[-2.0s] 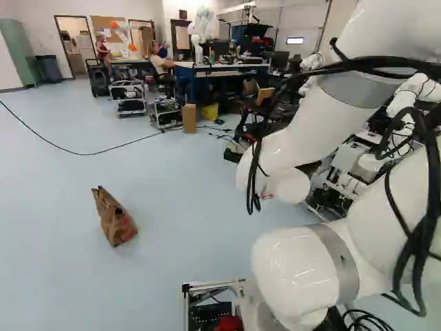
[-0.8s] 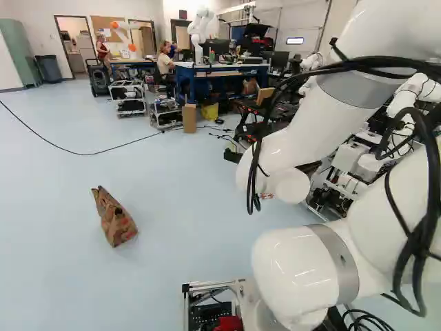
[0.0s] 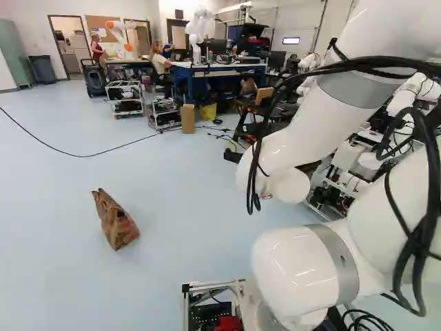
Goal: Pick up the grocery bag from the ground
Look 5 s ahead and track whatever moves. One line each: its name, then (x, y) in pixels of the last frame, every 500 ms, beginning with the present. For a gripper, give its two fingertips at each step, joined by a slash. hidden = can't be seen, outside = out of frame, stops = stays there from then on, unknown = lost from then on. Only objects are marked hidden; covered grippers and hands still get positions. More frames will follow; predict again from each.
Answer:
brown paper grocery bag: (116, 221) (148, 209) (179, 201) (195, 204) (209, 212) (218, 224) (222, 230) stops
black two-finger gripper: (227, 150)/(274, 149) (227, 150)/(274, 149) (227, 150)/(274, 149) (227, 150)/(274, 149) (227, 150)/(274, 149) (227, 150)/(274, 149) (220, 147)/(264, 146) (215, 150)/(254, 148) (210, 158)/(245, 155) (207, 168)/(240, 164) (205, 177)/(235, 173)

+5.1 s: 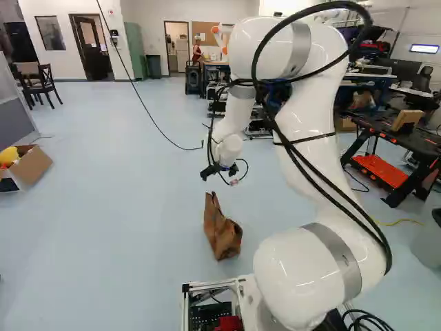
black two-finger gripper: (205, 179)/(234, 174) (205, 186)/(233, 182) (205, 192)/(232, 188) (206, 197)/(231, 193) (206, 202)/(231, 197) (206, 205)/(230, 201) (206, 210)/(229, 205) (206, 213)/(229, 208) (207, 217)/(227, 212) (210, 219)/(223, 216) (213, 219)/(220, 218)

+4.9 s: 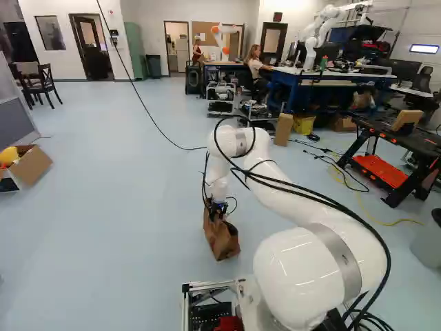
brown paper grocery bag: (220, 232) (218, 231) (218, 229) (218, 225) (218, 221) (219, 218) (219, 216) (220, 214) (221, 213) (223, 216) (226, 221)
black two-finger gripper: (213, 220)/(220, 219) (214, 217)/(219, 216) (214, 214)/(218, 213) (215, 210)/(219, 209) (216, 206)/(219, 205) (216, 202)/(220, 202) (217, 200)/(221, 200) (218, 198)/(221, 198) (219, 197)/(222, 196) (220, 199)/(224, 199) (223, 203)/(226, 203)

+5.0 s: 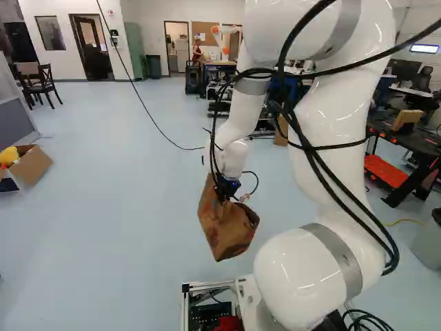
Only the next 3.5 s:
brown paper grocery bag: (226, 221) (229, 226) (229, 220) (230, 208) (233, 190) (237, 172) (242, 159) (243, 152)
black two-finger gripper: (223, 203)/(226, 203) (225, 207)/(228, 206) (225, 203)/(229, 203) (227, 194)/(230, 193) (233, 178)/(237, 177) (240, 160)/(244, 159) (247, 150)/(251, 149) (249, 148)/(253, 148)

